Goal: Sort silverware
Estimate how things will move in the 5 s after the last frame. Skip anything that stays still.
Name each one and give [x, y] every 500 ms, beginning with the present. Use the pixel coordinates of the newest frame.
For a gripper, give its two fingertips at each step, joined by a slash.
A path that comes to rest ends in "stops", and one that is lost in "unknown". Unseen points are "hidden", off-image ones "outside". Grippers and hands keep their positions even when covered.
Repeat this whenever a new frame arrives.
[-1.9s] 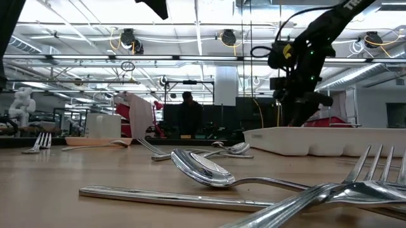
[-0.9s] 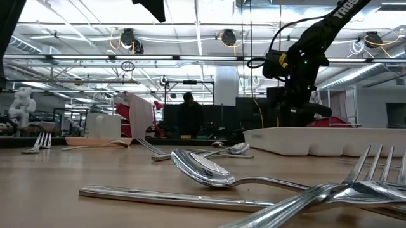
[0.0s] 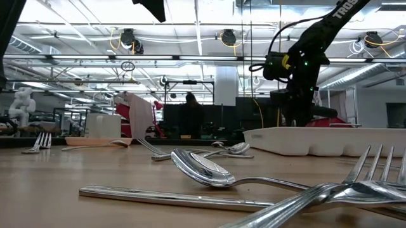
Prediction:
silver utensil: hidden [282, 124] [305, 118] [300, 121] hidden hidden hidden hidden hidden hidden hidden
robot's right gripper: [290, 140]/[290, 140] [283, 121]/[283, 121] [303, 113]/[303, 113] [299, 108]/[299, 108] [295, 130]/[295, 130] [289, 138]/[289, 138] [277, 125]/[268, 123] [283, 125]/[274, 125] [291, 137]/[281, 137] [292, 142]/[291, 142] [296, 115]/[296, 116]

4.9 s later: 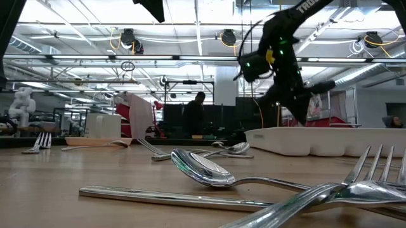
robot's right gripper: [302, 124]/[302, 124] [297, 109]/[297, 109] [302, 126]/[302, 126] [279, 124]/[279, 124] [281, 124]/[281, 124] [283, 124]/[283, 124] [296, 126]/[296, 126] [306, 128]/[306, 128] [298, 125]/[298, 125] [293, 127]/[293, 127] [294, 130]/[289, 132]

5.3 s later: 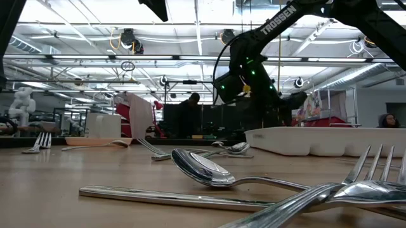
silver spoon: [98, 145] [98, 145] [98, 145] [98, 145] [98, 145] [98, 145] [99, 145] [113, 134] [181, 77] hidden hidden
robot's left gripper: [165, 23]/[166, 22] [181, 2]/[182, 0] [204, 30]/[205, 28] [123, 111]/[128, 111] [111, 130]/[115, 131] [110, 131]/[120, 132] [95, 150]/[111, 151] [106, 156]/[107, 157] [179, 95]/[180, 94] outside outside
robot's right gripper: [291, 127]/[282, 127] [268, 42]/[264, 53] [338, 15]/[331, 27] [356, 51]/[349, 61] [332, 37]/[327, 48] [330, 37]/[325, 48] [329, 38]/[325, 49] [324, 43]/[321, 52] [319, 38]/[315, 47] outside/[283, 8] outside

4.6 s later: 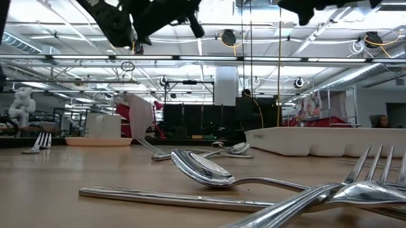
silver spoon: hidden hidden hidden hidden hidden hidden [286, 51] [304, 105] hidden hidden hidden
robot's left gripper: outside outside outside outside outside outside [220, 62]/[222, 43] [220, 59]/[221, 40] [222, 53]/[222, 34] [225, 33]/[222, 14] outside
robot's right gripper: outside/[277, 3] outside outside outside outside outside [288, 53]/[288, 53] [306, 105]/[306, 105] [312, 134]/[312, 134] [313, 137]/[310, 140] [312, 102]/[308, 103]

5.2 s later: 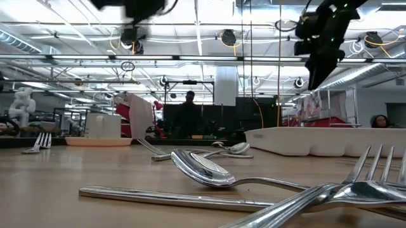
robot's left gripper: outside [9, 66]/outside outside outside outside outside outside outside outside [53, 153]/[52, 153] [122, 122]/[121, 122]
robot's right gripper: [312, 89]/[309, 90] [309, 81]/[308, 83] [305, 80]/[305, 82] stops

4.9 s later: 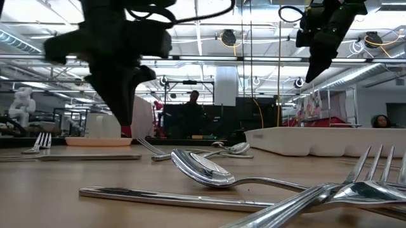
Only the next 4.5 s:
silver table knife: [66, 158] [66, 158] [66, 158] [66, 158] [67, 157] [86, 157] [94, 157] stops
robot's left gripper: [123, 126]/[123, 126] [95, 127]/[105, 121] [57, 137]/[53, 134] [58, 171]/[46, 175] [60, 176]/[58, 176] [100, 128]/[100, 128] [109, 77]/[109, 76] [98, 39]/[99, 38] [72, 44]/[72, 43] [69, 35]/[69, 34]
robot's right gripper: [306, 79]/[306, 82] [303, 76]/[302, 80] [299, 74]/[298, 78] [298, 74]/[299, 78] [299, 74]/[299, 79] [299, 74]/[298, 78] [264, 72]/[256, 79] [206, 86]/[193, 92] [108, 97]/[107, 101] [127, 181]/[124, 175]

